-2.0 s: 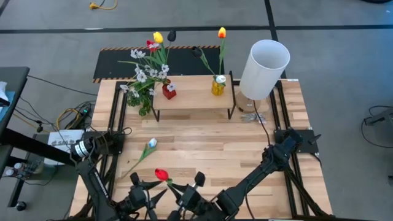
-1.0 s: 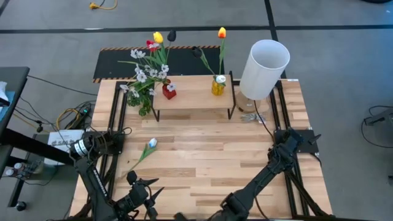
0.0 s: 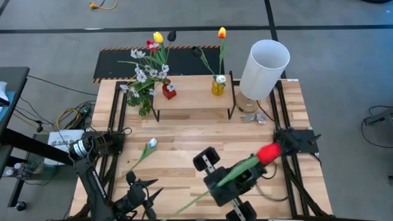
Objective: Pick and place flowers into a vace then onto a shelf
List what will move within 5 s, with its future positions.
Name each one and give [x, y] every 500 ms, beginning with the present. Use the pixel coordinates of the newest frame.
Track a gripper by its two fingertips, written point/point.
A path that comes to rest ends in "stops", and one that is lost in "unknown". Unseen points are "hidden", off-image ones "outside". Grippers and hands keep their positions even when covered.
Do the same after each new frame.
red tulip: [232, 176] [199, 145] [178, 98] [198, 93] [219, 88] [233, 70] [231, 45] [227, 40] [225, 44] [224, 49] [223, 53]
robot's left gripper: [158, 179]/[162, 187] [159, 179]/[163, 186] [158, 177]/[162, 184] [159, 176]/[163, 184] [159, 177]/[163, 184] [159, 176]/[163, 184] [162, 171]/[167, 178] [165, 167]/[170, 174] stops
robot's right gripper: [211, 188]/[211, 188] [181, 146]/[181, 146] [161, 102]/[161, 102] [203, 79]/[203, 79] [227, 100]/[227, 100] [228, 64]/[228, 64] [232, 39]/[232, 39] [226, 37]/[226, 37] [225, 50]/[225, 50] [224, 52]/[224, 52] [222, 56]/[222, 56]

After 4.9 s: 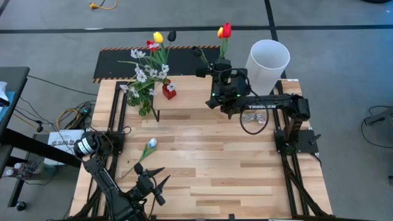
red tulip: [223, 53] [223, 53] [223, 53] [222, 54] [222, 57] [221, 62] [220, 68] [220, 70] [218, 71] [217, 72] [219, 76]
robot's right gripper: [223, 56]/[223, 56] [222, 56]/[222, 56] [222, 57]/[222, 57] [221, 57]/[221, 57] [220, 57]/[223, 57] [219, 58]/[223, 58] [220, 59]/[224, 59] [220, 61]/[225, 61] [216, 62]/[227, 63] [217, 62]/[228, 63] [223, 61]/[232, 62]

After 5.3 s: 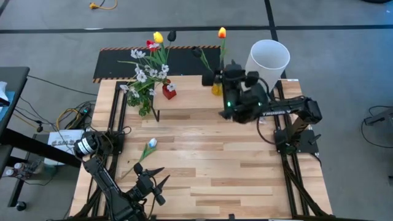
robot's left gripper: [164, 167]/[169, 174] [164, 167]/[169, 174] [164, 167]/[169, 174] [164, 167]/[169, 174] [161, 167]/[166, 174] [147, 171]/[150, 178] [139, 157]/[141, 160] [134, 156]/[136, 158] [134, 159]/[138, 163] stops
robot's right gripper: [222, 60]/[231, 60] [226, 59]/[235, 59] [218, 79]/[226, 76] [197, 173]/[198, 167] [214, 205]/[216, 203] [250, 187]/[251, 186] [248, 196]/[249, 195] [245, 196]/[245, 194] [237, 191]/[238, 189] [236, 191]/[237, 189] [235, 189]/[235, 188]

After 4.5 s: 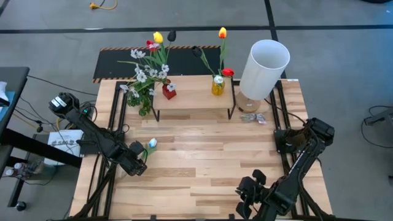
white and blue tulip: [144, 154] [143, 154] [143, 155] [149, 155] [163, 156] [177, 157] [182, 157] [182, 158] [182, 159] [181, 156] [181, 154]
robot's left gripper: [136, 159]/[141, 164] [134, 159]/[140, 163] [137, 159]/[141, 163] [143, 164]/[143, 164] [166, 168]/[166, 168] [180, 165]/[180, 165] [180, 165]/[180, 165] [180, 164]/[180, 164] [180, 165]/[180, 165] [180, 162]/[180, 162] [179, 159]/[179, 159]
robot's right gripper: [236, 191]/[237, 189] [235, 189]/[235, 188] [235, 189]/[235, 187] [235, 189]/[236, 187] [233, 198]/[233, 196] outside outside outside [174, 207]/[174, 207] [192, 174]/[192, 174] [248, 140]/[248, 140]

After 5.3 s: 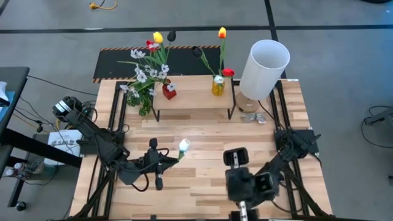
robot's left gripper: [179, 160]/[179, 160] [179, 163]/[179, 163] [178, 164]/[178, 164] [178, 164]/[178, 164] [179, 164]/[179, 164] [179, 162]/[179, 163] [179, 155]/[179, 155] [180, 155]/[180, 155] [181, 163]/[181, 163] [183, 167]/[183, 168] [184, 170]/[184, 170]
robot's right gripper: [228, 174]/[228, 174] [181, 174]/[181, 174] [179, 186]/[179, 186] [176, 183]/[176, 183] [175, 182]/[175, 182] [184, 170]/[184, 170] [178, 159]/[178, 159] [183, 161]/[187, 158] [183, 160]/[189, 157] [179, 164]/[184, 161] [179, 167]/[184, 163]

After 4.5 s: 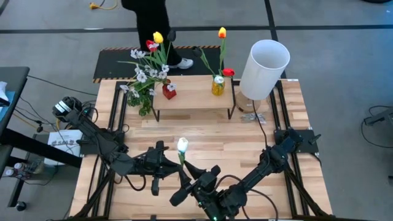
white and blue tulip: [182, 157] [182, 160] [182, 163] [184, 173] [189, 187] [193, 202] [192, 165] [189, 115] [186, 80] [182, 108] [177, 139]
robot's left gripper: [183, 167]/[183, 168] [184, 170]/[184, 170] [183, 173]/[183, 173] [183, 174]/[183, 174] [182, 170]/[181, 178] [172, 170]/[171, 178] [163, 178]/[162, 186] [162, 175]/[162, 183] [163, 172]/[163, 180] [157, 182]/[155, 190] [155, 186]/[152, 193]
robot's right gripper: [179, 164]/[184, 161] [179, 167]/[184, 163] [177, 166]/[182, 164] [179, 166]/[180, 166] [181, 170]/[181, 169] [190, 195]/[191, 195] [181, 164]/[181, 164] [178, 106]/[179, 106] [188, 79]/[188, 79] [180, 108]/[180, 108] [175, 139]/[175, 139]

